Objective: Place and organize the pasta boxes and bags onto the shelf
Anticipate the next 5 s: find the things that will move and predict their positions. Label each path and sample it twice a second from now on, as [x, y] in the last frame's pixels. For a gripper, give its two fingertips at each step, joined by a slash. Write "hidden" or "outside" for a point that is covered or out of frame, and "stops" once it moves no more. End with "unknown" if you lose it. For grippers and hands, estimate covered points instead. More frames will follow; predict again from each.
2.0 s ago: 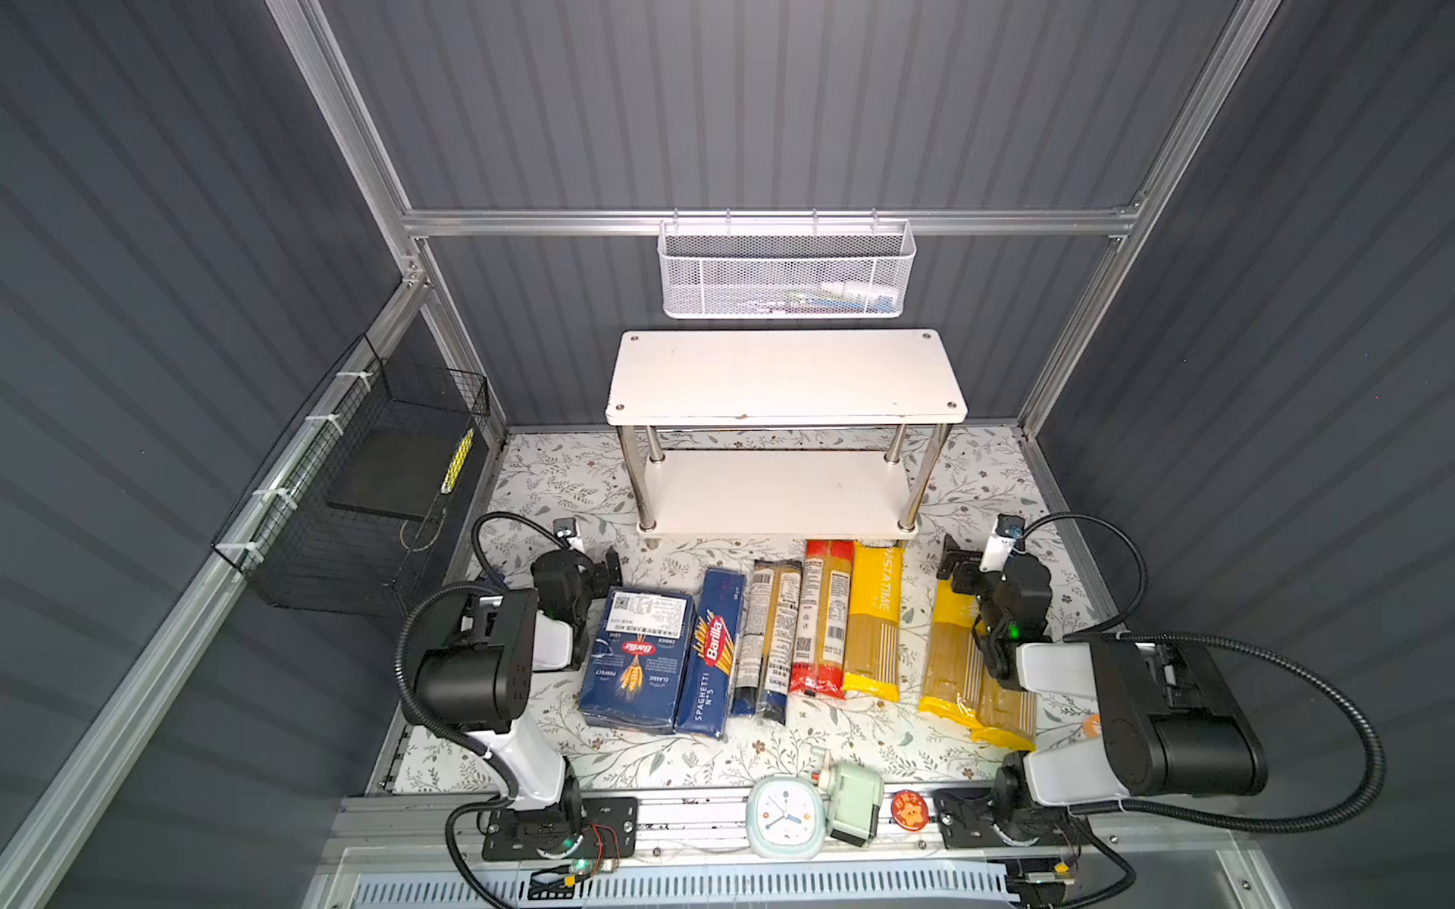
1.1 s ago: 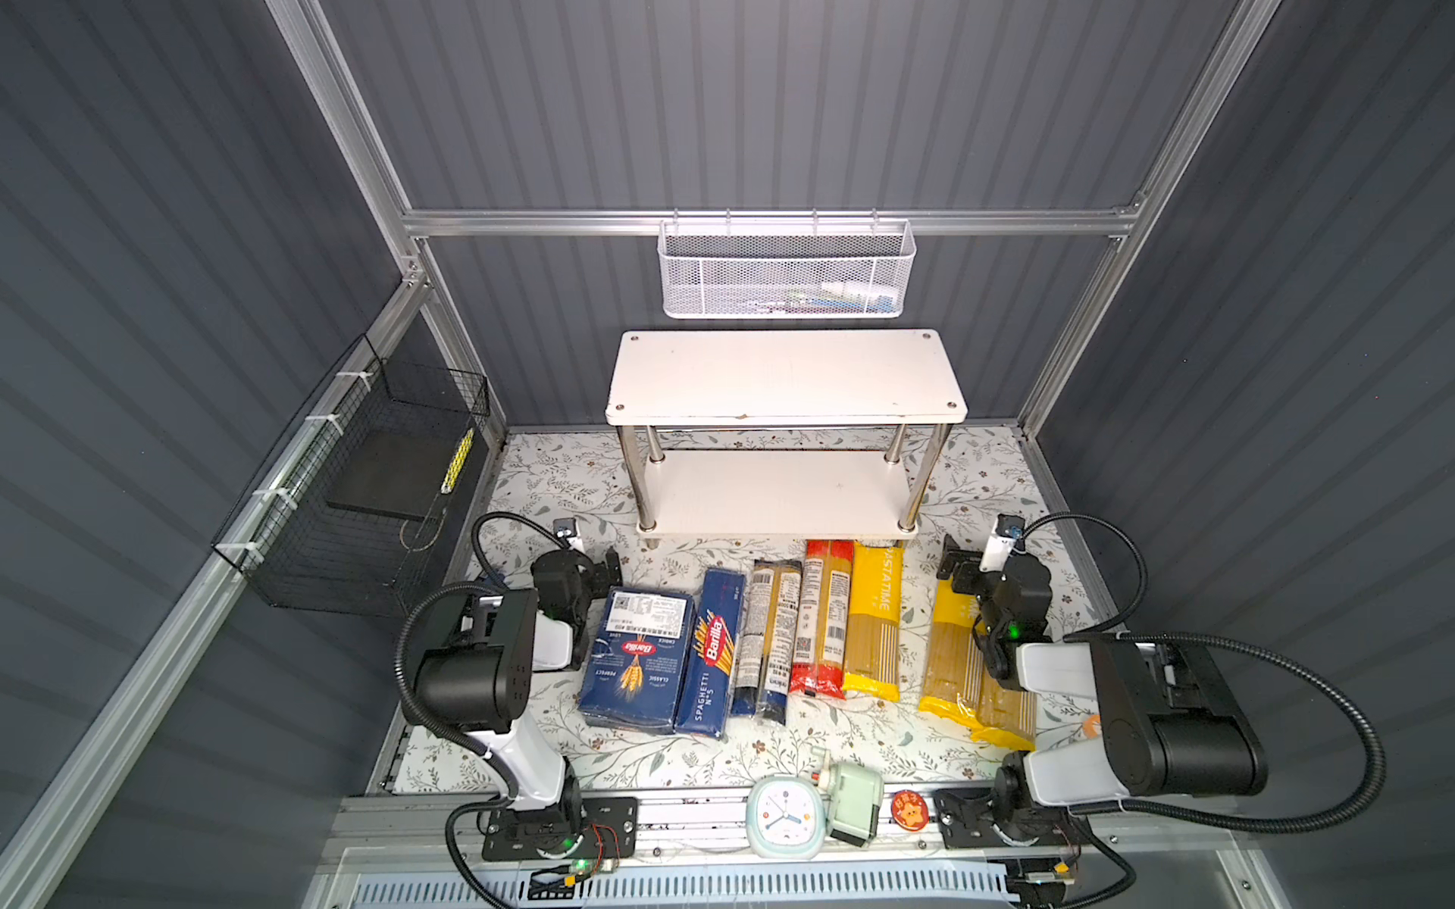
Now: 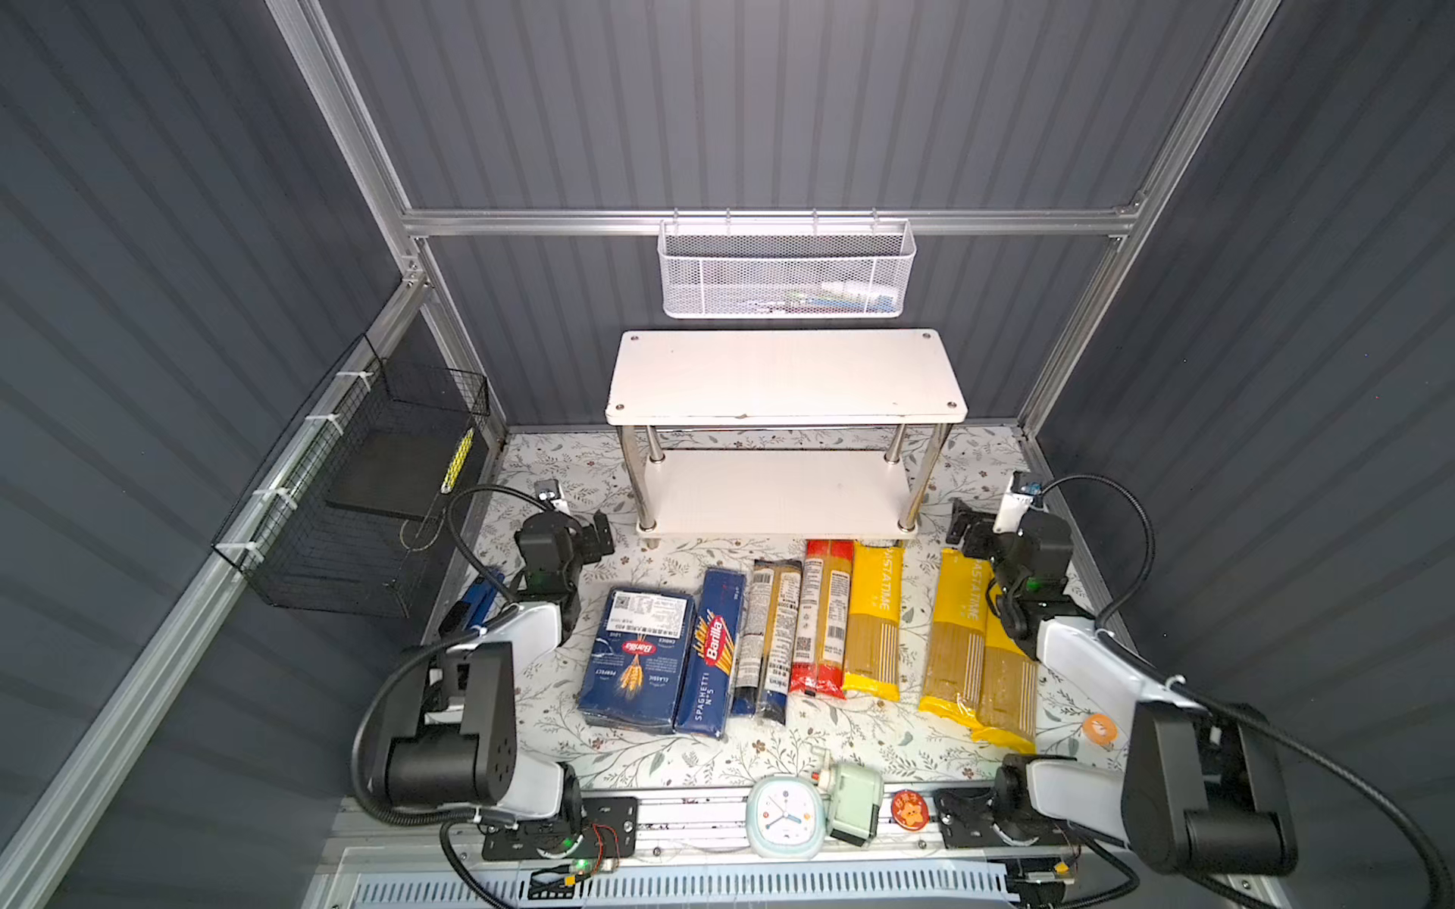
robot's left gripper: [543, 520]/[597, 511] [609, 531]/[661, 534] [623, 552]/[672, 557] [612, 558]/[662, 563] stops
robot's right gripper: [955, 503]/[1012, 510] [925, 558]/[985, 567] [935, 610]/[994, 630] [928, 620]/[985, 643] [924, 630]/[980, 655] [917, 629]/[971, 654] [930, 629]/[988, 653] [923, 629]/[979, 653] [926, 631]/[977, 652] [928, 632]/[968, 648] [932, 633]/[964, 645]

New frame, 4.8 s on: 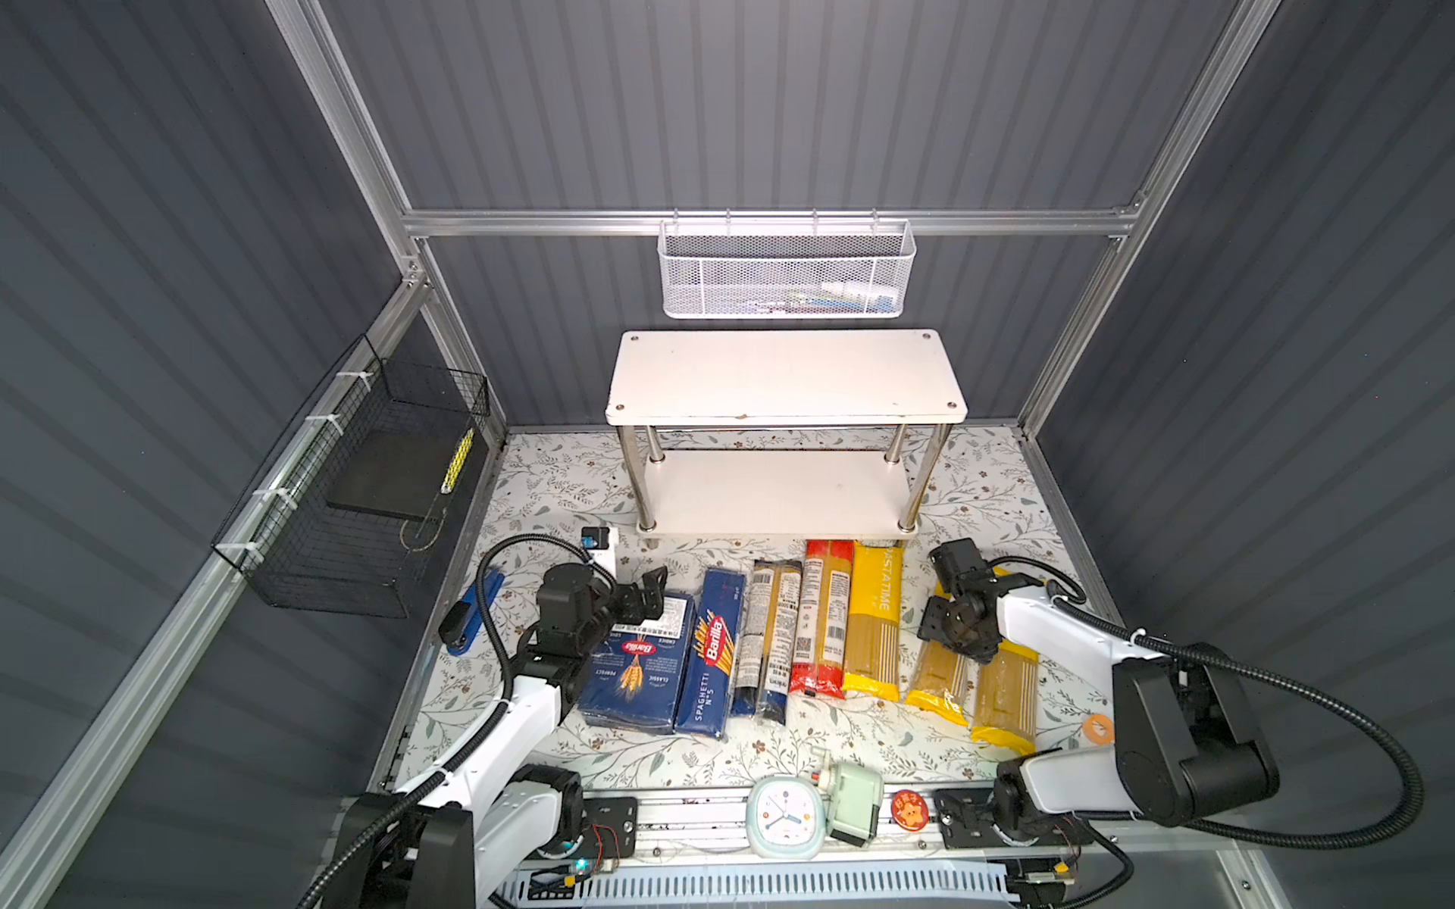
yellow spaghetti bag: [950, 639] [950, 636] [949, 633] [949, 631] [958, 625] [974, 609] [989, 574] [1000, 507] [997, 454] [986, 406] [954, 378]
robot's right gripper: [929, 633]/[966, 647] [933, 632]/[962, 644] [937, 632]/[955, 640] [940, 632]/[952, 637] [951, 628]/[962, 634] [964, 611]/[976, 616] [977, 583]/[989, 588] [988, 518]/[1001, 522] [984, 466]/[996, 470] [975, 418]/[988, 420] [938, 397]/[949, 400]

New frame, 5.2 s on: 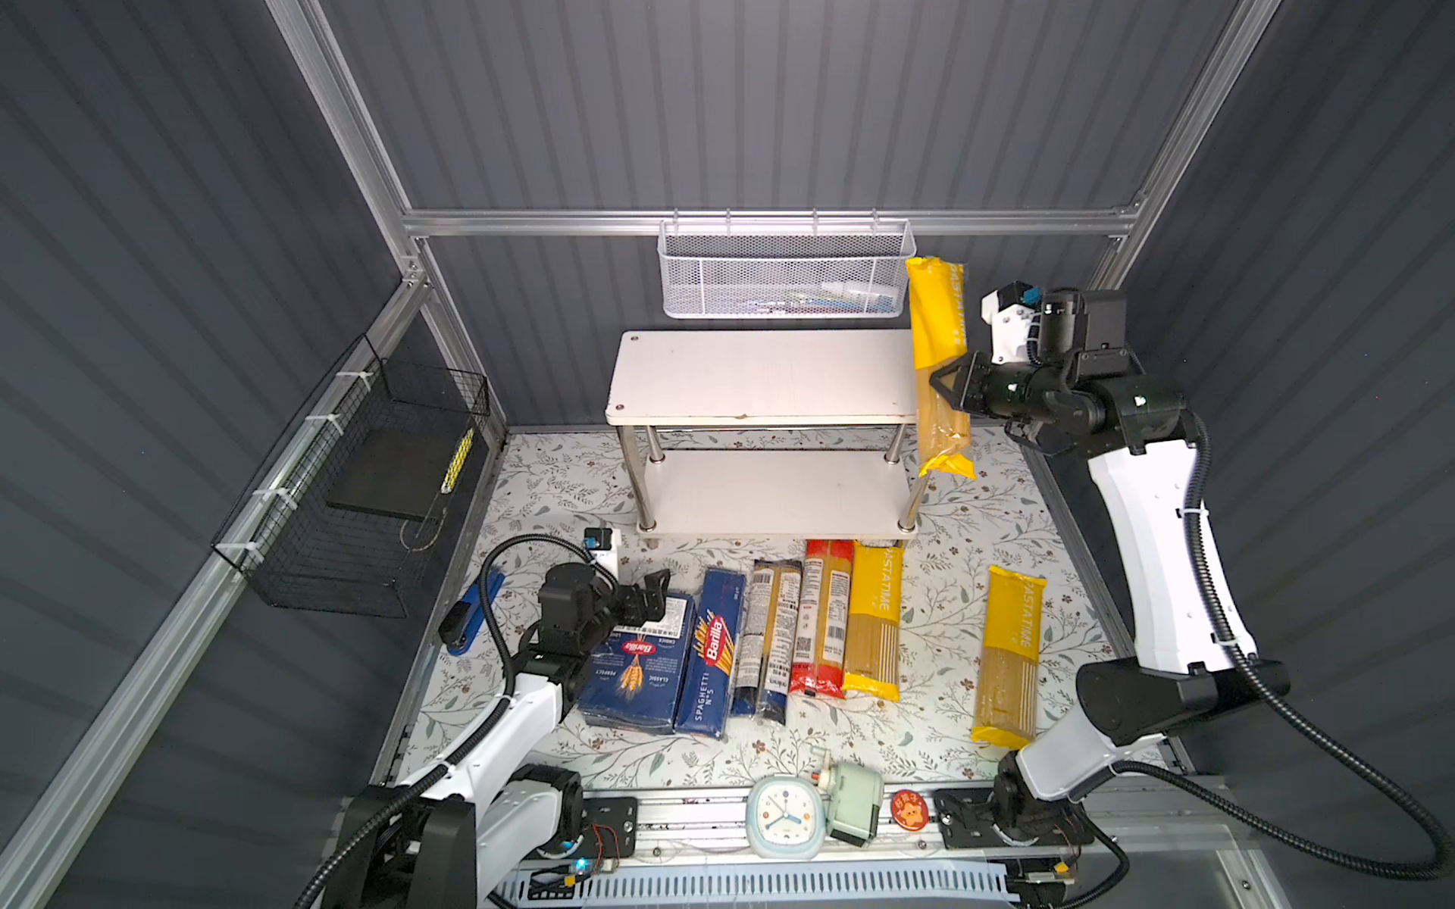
robot's right gripper: [931, 378]/[941, 381] [930, 364]/[940, 368] [929, 363]/[937, 368] [930, 363]/[941, 370] [938, 346]/[956, 357] [968, 360]/[993, 371] [959, 462]/[990, 464] [923, 465]/[952, 467] [913, 457]/[944, 460] [908, 441]/[943, 443] [905, 484]/[944, 483]

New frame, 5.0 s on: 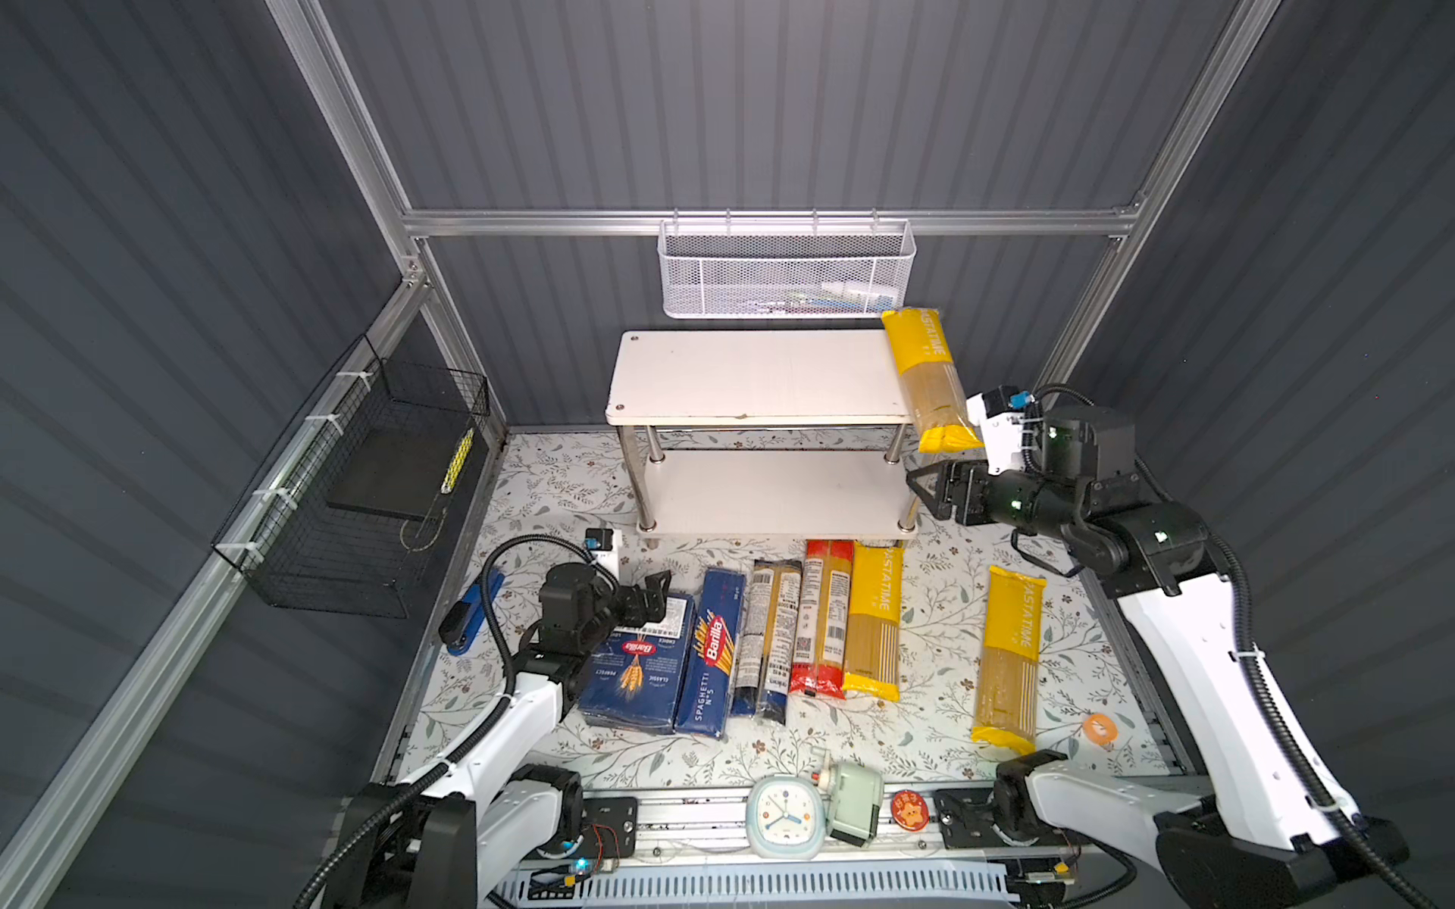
yellow spaghetti bag: [1009, 659] [1009, 659] [1009, 659] [1009, 659] [1009, 659] [1009, 659] [1008, 658] [1001, 652] [993, 647] [983, 644] [980, 643]
robot's right gripper: [906, 479]/[945, 478] [902, 569]/[944, 572] [910, 598]/[962, 613] [949, 610]/[1006, 641] [976, 620]/[1029, 662] [987, 619]/[1036, 665] [997, 620]/[1042, 668] [989, 618]/[1032, 665] [975, 606]/[1015, 652] [951, 616]/[997, 656] [954, 619]/[1006, 654]

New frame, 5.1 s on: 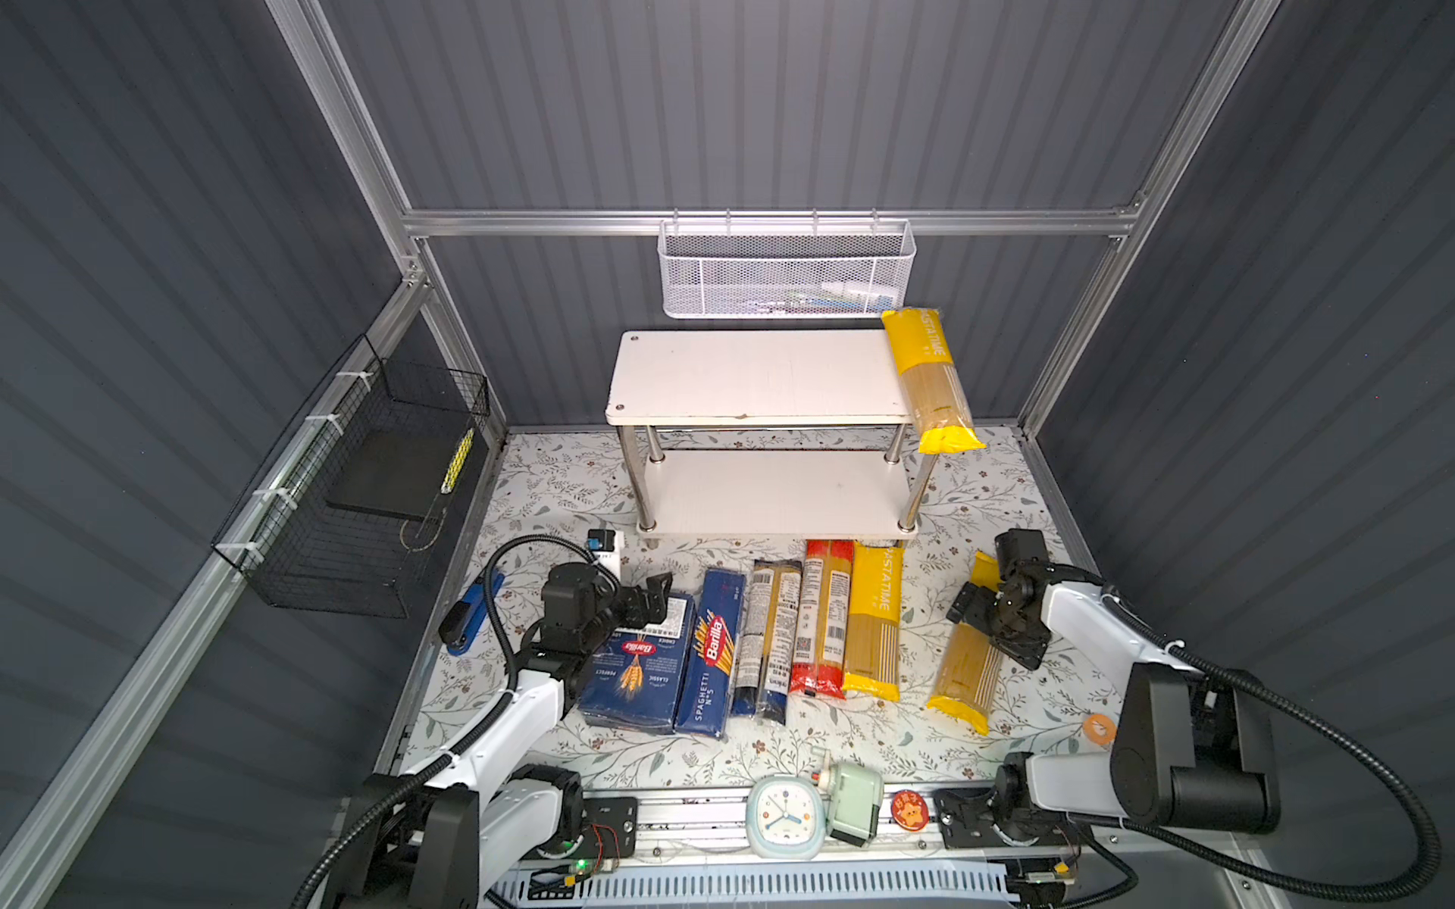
yellow spaghetti bag: [980, 643] [980, 643] [980, 643] [980, 643] [980, 642] [979, 641] [974, 640] [968, 639] [947, 636] [921, 630] [895, 625]
robot's right gripper: [956, 621]/[1010, 654] [953, 625]/[1008, 655] [952, 628]/[1007, 657] [952, 632]/[1008, 658] [953, 630]/[1001, 653] [956, 630]/[996, 649] [960, 630]/[988, 643] [962, 633]/[977, 640] [950, 621]/[961, 628] [932, 608]/[942, 614] [886, 624]/[897, 627]

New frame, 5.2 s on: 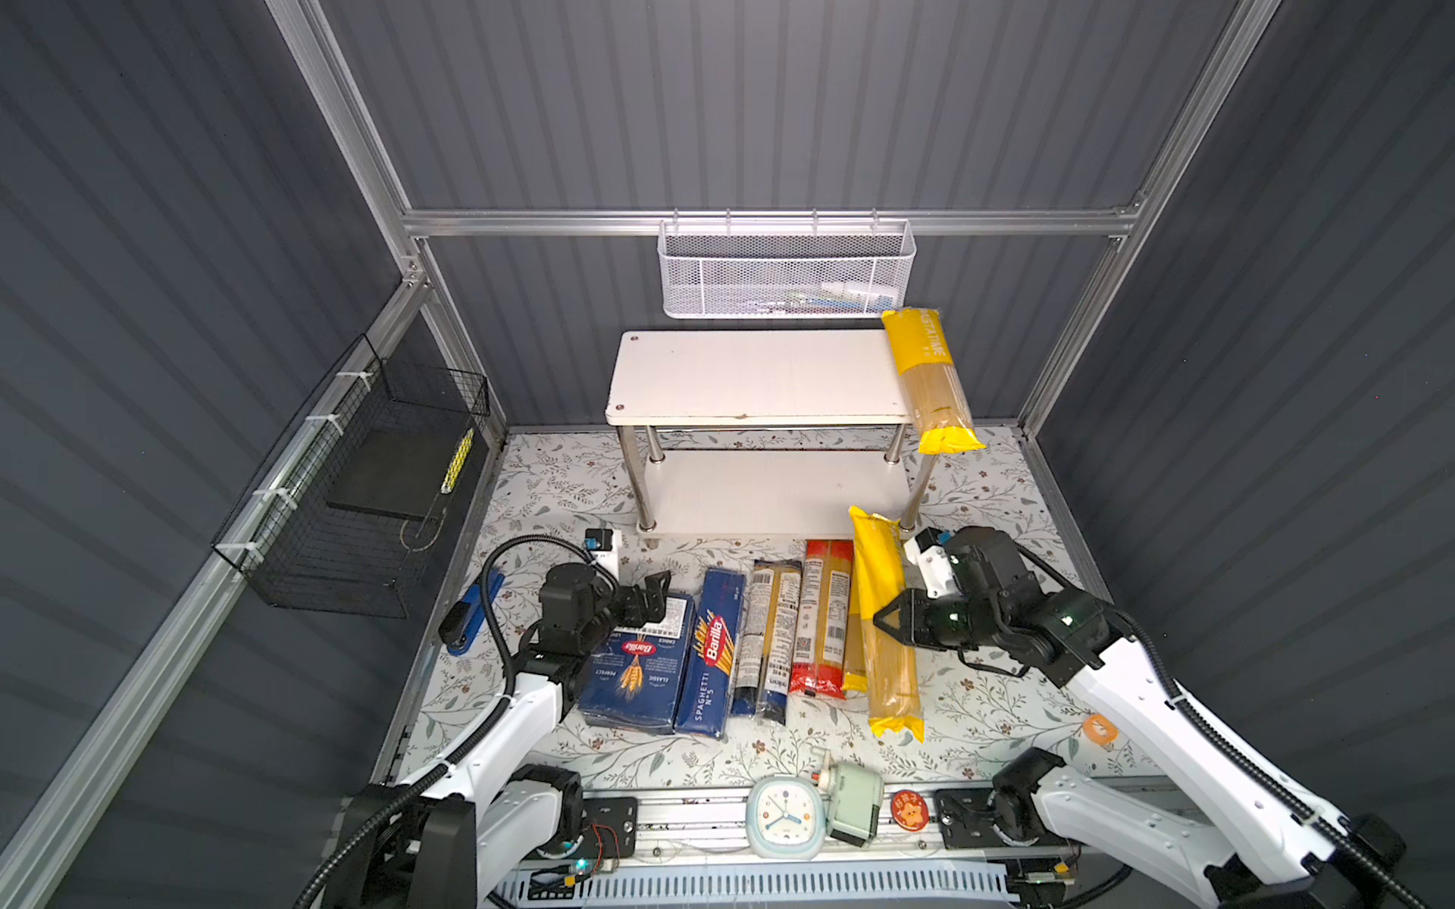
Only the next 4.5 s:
yellow spaghetti bag: [887, 623] [883, 586] [879, 550] [872, 509] [870, 448] [865, 410] [863, 389] [863, 374] [867, 373] [867, 387]
robot's right gripper: [875, 619]/[886, 621] [866, 586]/[877, 586] [880, 561]/[892, 560] [859, 510]/[872, 508] [857, 451]/[870, 451] [848, 422]/[860, 423] [849, 403]/[860, 404] [850, 382]/[862, 384] [850, 375]/[865, 377] [859, 349]/[878, 353]

